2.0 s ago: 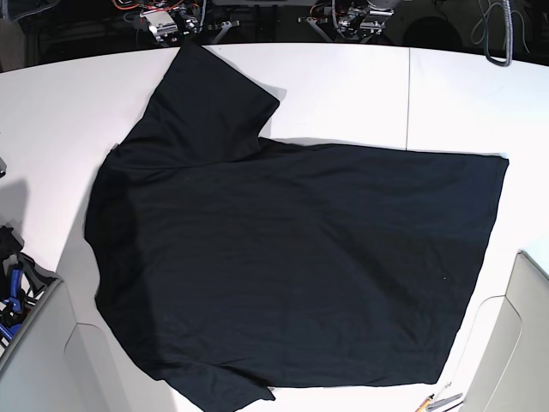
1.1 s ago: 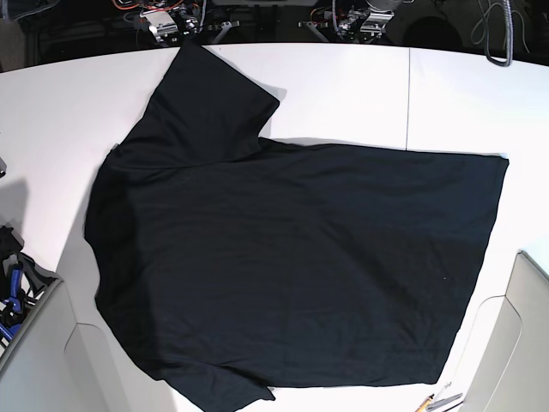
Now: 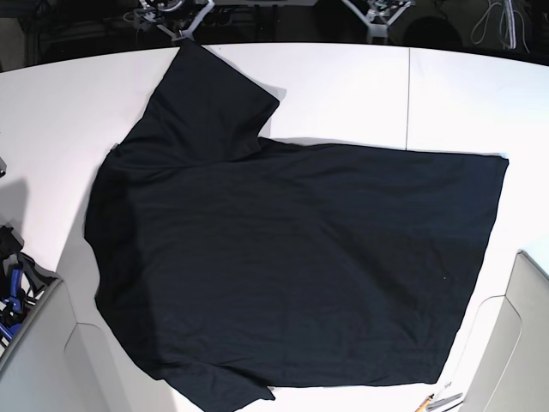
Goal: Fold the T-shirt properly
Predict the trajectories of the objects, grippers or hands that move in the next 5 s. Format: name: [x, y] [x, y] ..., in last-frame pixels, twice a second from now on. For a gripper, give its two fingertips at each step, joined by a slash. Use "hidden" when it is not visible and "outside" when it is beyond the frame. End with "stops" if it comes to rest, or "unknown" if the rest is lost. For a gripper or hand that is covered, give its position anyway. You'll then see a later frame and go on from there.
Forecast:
robot's left gripper: [357, 12]/[356, 12] outside outside [423, 15]/[423, 14] [472, 79]/[471, 79] [470, 100]/[470, 100] [470, 99]/[469, 99] [469, 98]/[468, 97] [469, 98]/[468, 97] [469, 98]/[468, 97] [481, 134]/[467, 127]
robot's right gripper: [204, 31]/[204, 31] [177, 4]/[177, 4] outside [147, 37]/[146, 37] [95, 114]/[94, 114] [111, 126]/[97, 120] [94, 153]/[76, 142] [110, 160]/[99, 147] [117, 170]/[107, 156] [139, 171]/[131, 163] [136, 166]/[136, 165]

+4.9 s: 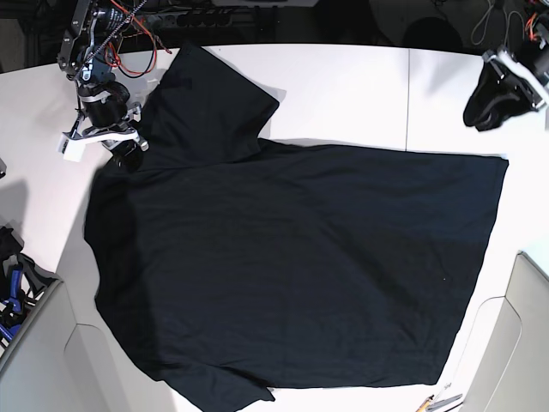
black T-shirt: [279, 249] [279, 249] [279, 249] [279, 249] [279, 249] [282, 222] [286, 181] [280, 188] [275, 199] [276, 203] [276, 203]
robot's left gripper: [477, 122]/[465, 115] [513, 176]/[500, 175] [521, 166]/[514, 173] [501, 172]/[495, 180] [487, 172]/[486, 173] [503, 156]/[502, 157] [538, 101]/[537, 101] [540, 128]/[540, 128] [505, 157]/[504, 157] [508, 162]/[507, 162] [514, 162]/[503, 165]
robot's right gripper: [136, 166]/[136, 166] [136, 166]/[136, 165] [136, 166]/[136, 166] [136, 166]/[136, 166] [139, 168]/[139, 167] [137, 136]/[136, 136] [106, 84]/[105, 84] [89, 130]/[88, 130] [112, 172]/[111, 172] [112, 193]/[112, 192] [121, 197]/[103, 191]

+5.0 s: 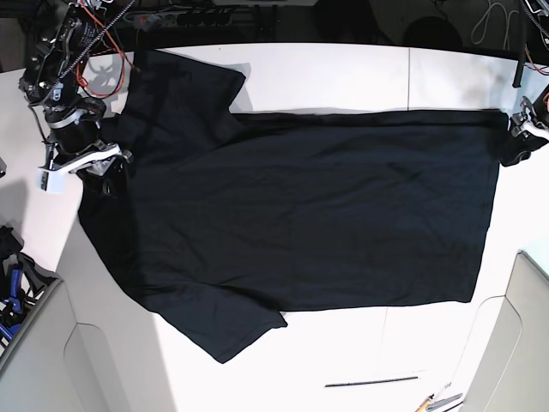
robot's left gripper: [514, 162]/[503, 165] [519, 162]/[508, 165] [519, 163]/[508, 166] [519, 164]/[508, 167] [519, 164]/[508, 167] [519, 164]/[508, 167] [519, 164]/[508, 167] [524, 177]/[516, 180] [498, 160]/[497, 160] [480, 151]/[480, 151] [481, 124]/[480, 124]
robot's right gripper: [121, 197]/[103, 191] [120, 158]/[100, 154] [121, 99]/[102, 95] [153, 92]/[140, 87] [156, 98]/[155, 98] [192, 188]/[191, 188] [198, 256]/[187, 258] [194, 245]/[194, 245] [145, 210]/[144, 210] [106, 152]/[106, 152] [102, 115]/[102, 115]

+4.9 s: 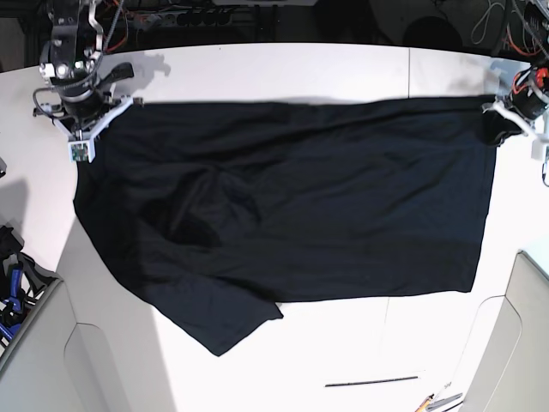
black T-shirt: [280, 203] [285, 189] [290, 174] stops
robot's left gripper: [476, 130]/[476, 129] [489, 110]/[488, 110] [508, 116]/[508, 116] [540, 138]/[536, 142] [542, 169]/[537, 173] [540, 165]/[534, 168] [541, 165]/[535, 169] [541, 165]/[535, 169] outside/[543, 199] [515, 263]/[496, 263] [508, 256]/[495, 266]
robot's right gripper: [105, 125]/[105, 125] [95, 97]/[95, 97] [90, 123]/[90, 123] [84, 186]/[77, 187] [88, 227]/[64, 227] [115, 279]/[96, 276] [127, 248]/[112, 245] [126, 242]/[125, 241] stops

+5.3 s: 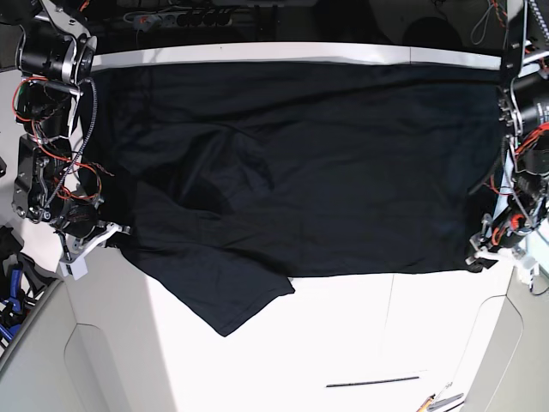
black T-shirt: [290, 174] [290, 174] [290, 174] [290, 174] [290, 174] [290, 174] [292, 166] [295, 145] [288, 133] [284, 127] [283, 124]
robot's left gripper: [483, 256]/[469, 265] [488, 264]/[479, 269] [491, 269]/[481, 274] [491, 251]/[475, 258] [480, 254]/[469, 259] [474, 263]/[473, 263] [497, 259]/[496, 259] [535, 226]/[534, 227] [524, 181]/[523, 181] [519, 167]/[519, 168] [519, 167]/[518, 167]
robot's right gripper: [128, 244]/[127, 244] [128, 245]/[126, 244] [131, 247]/[130, 246] [129, 246]/[128, 245] [130, 246]/[128, 245] [127, 254]/[125, 253] [127, 231]/[125, 232] [96, 204]/[94, 204] [89, 175]/[88, 175] [88, 166]/[87, 166] [95, 161]/[94, 161]

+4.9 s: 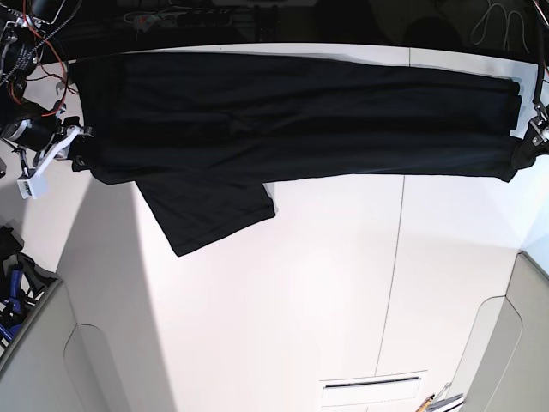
black T-shirt: [283, 125] [280, 121] [280, 121] [280, 121] [281, 120] [282, 117] [285, 114] stops
robot's left gripper: [519, 167]/[518, 167] [521, 165]/[516, 168] [521, 165]/[516, 168] [523, 169]/[519, 171] [518, 168]/[513, 170] [518, 168]/[513, 170] [518, 168]/[514, 171] [518, 168]/[514, 171] [544, 176]/[541, 179] outside/[543, 148] [513, 134]/[504, 142]
robot's right gripper: [95, 163]/[94, 163] [97, 149]/[85, 150] [97, 180]/[86, 180] [115, 240]/[103, 241] [176, 229]/[160, 229] [191, 221]/[190, 221] [221, 186]/[220, 186] [235, 99]/[234, 99] [249, 94]/[227, 109] [235, 127]/[209, 145] [228, 130]/[201, 148]

